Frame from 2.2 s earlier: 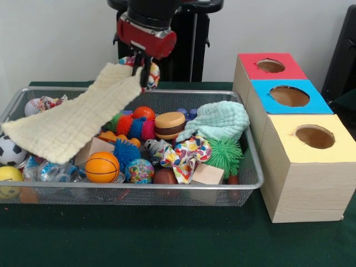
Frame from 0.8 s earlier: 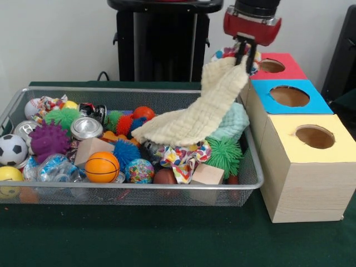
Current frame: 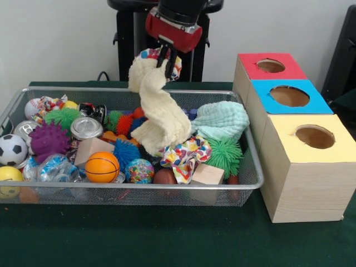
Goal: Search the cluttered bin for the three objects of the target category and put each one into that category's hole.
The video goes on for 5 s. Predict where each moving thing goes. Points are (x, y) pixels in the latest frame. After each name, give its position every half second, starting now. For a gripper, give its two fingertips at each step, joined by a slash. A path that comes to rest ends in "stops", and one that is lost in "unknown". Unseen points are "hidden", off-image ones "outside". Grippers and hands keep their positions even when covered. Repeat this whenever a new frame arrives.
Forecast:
cream cloth: (159, 110) (159, 116) (160, 120) (160, 122) (160, 122) (159, 120) (158, 119) stops
crumpled colorful paper: (161, 63) (163, 80) (170, 92) (173, 99) (172, 96) (170, 90) (168, 89) (165, 89) stops
gripper: (160, 73)/(160, 73) (162, 90)/(162, 90) (170, 100)/(170, 100) (182, 117)/(168, 111) (184, 117)/(167, 111) (181, 104)/(164, 97) (177, 94)/(160, 87) (175, 93)/(158, 86) (147, 93)/(130, 85) (122, 90)/(105, 81) (96, 98)/(80, 88)

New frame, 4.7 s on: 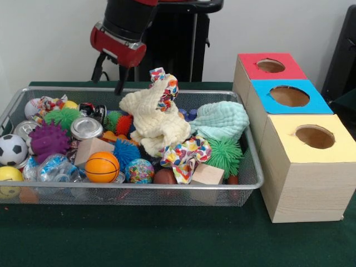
cream cloth: (156, 117) (156, 117) (156, 117) (156, 117) (156, 117) (156, 117) (157, 117) (166, 115) (179, 113) (178, 113) (176, 113)
crumpled colorful paper: (165, 89) (165, 89) (165, 89) (165, 89) (165, 89) (165, 89) (165, 89) (179, 88) (199, 89) (197, 89) (195, 90)
green spiky ball: (62, 123) (62, 123) (63, 123) (63, 124) (63, 126) (64, 128) (69, 130) (100, 130) (124, 123) (124, 126) (123, 127)
purple spiky toy: (50, 140) (50, 140) (50, 140) (50, 140) (52, 142) (55, 145) (57, 146) (65, 147) (76, 144) (72, 141) (70, 140)
orange basketball: (102, 167) (102, 167) (102, 167) (102, 167) (104, 169) (106, 169) (112, 169) (127, 167) (105, 169) (95, 169) (88, 170)
wooden cube: (94, 153) (94, 153) (94, 153) (94, 153) (98, 153) (100, 152) (106, 150) (130, 145) (111, 149) (105, 153) (101, 155)
crushed silver can: (86, 131) (86, 131) (86, 131) (87, 131) (92, 132) (98, 132) (105, 133) (130, 129) (148, 138) (149, 141) (149, 143)
crumpled colorful paper: (50, 108) (50, 108) (49, 109) (47, 112) (48, 118) hidden hidden hidden hidden hidden (101, 122)
mint green cloth: (217, 122) (217, 122) (217, 122) (217, 122) (217, 122) (217, 122) (217, 122) (222, 121) (229, 121) stops
gripper: (112, 92)/(95, 82) (87, 102)/(72, 92) (65, 113)/(50, 103) (54, 122)/(40, 111) (49, 133)/(34, 122) (53, 147)/(37, 142) (67, 149)/(57, 146) (116, 142)/(105, 137) (137, 133)/(122, 129) (126, 123)/(110, 117) (115, 115)/(99, 107)

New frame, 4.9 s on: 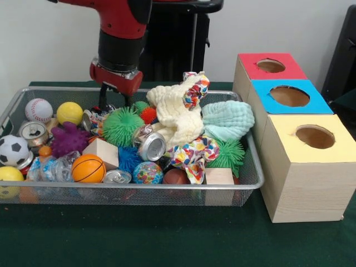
green spiky ball: (123, 127) (123, 127) (123, 127) (125, 129) (125, 132) (118, 135) (115, 135) (116, 133) (117, 130) (121, 127) (123, 128)
crushed silver can: (149, 143) (149, 143) (149, 143) (149, 143) (151, 146) (152, 147) stops
gripper: (118, 118)/(102, 111) (105, 87)/(92, 79) (107, 88)/(95, 81) (117, 113)/(103, 107) (126, 134)/(110, 129) (110, 147)/(93, 141) (103, 148)/(87, 143) (103, 149)/(87, 144) (104, 139)/(92, 132) (112, 129)/(105, 124) (114, 129)/(114, 129)

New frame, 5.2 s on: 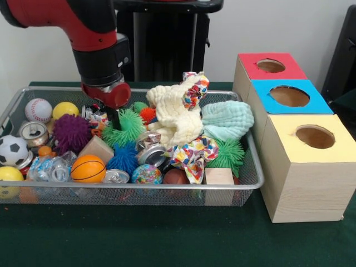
green spiky ball: (123, 129) (124, 123) (125, 93) (96, 88) (61, 89) (43, 97) (40, 110) stops
gripper: (113, 130)/(113, 130) (117, 114)/(117, 114) (114, 81)/(114, 81) (88, 76)/(88, 76) (47, 75)/(47, 75) (32, 85)/(32, 85) (38, 100)/(24, 93) (41, 99)/(25, 91) (35, 87)/(19, 78) (57, 97)/(42, 90) (93, 115)/(78, 109)

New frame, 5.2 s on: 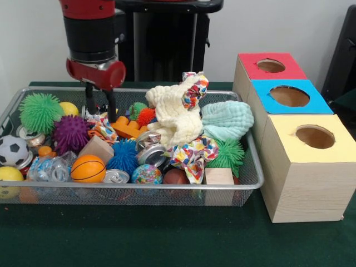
gripper: (106, 120)/(90, 114) (130, 131)/(113, 126) (133, 135)/(116, 130) (120, 132)/(103, 127) (112, 134)/(95, 129) (107, 140)/(90, 135) (104, 139)/(87, 134) (97, 127)/(80, 120) (91, 122)/(76, 115) (99, 134)/(85, 127) (103, 138)/(88, 132)

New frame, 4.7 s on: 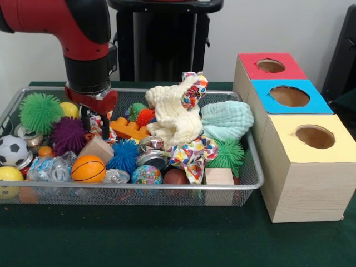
green spiky ball: (41, 113) (41, 113) (41, 113) (41, 113) (40, 113) (42, 114) (45, 115) (49, 118) (57, 128) (63, 134) (67, 135)
purple spiky toy: (69, 135) (68, 135) (66, 136) (67, 136) (66, 137) (70, 138) (71, 138) (74, 139) (73, 134) (85, 123) (112, 102)
striped tiger plush: (95, 140) (94, 142) (93, 145) (91, 147) (89, 149) (91, 150) (93, 145) (91, 129) (81, 106) (97, 93) (135, 73)
crumpled colorful paper: (102, 125) (103, 128) (102, 130) (100, 130) (108, 127) (110, 126) (110, 125) (109, 120) (107, 122) (109, 129) (111, 132)
gripper: (102, 137)/(87, 131) (105, 142)/(90, 136) (101, 149)/(83, 145) (100, 154)/(81, 149) (91, 160)/(78, 153) (100, 160)/(91, 155) (98, 160)/(95, 159) (88, 141)/(86, 140) (69, 107)/(66, 106) (84, 104)/(81, 103) (124, 81)/(121, 81)

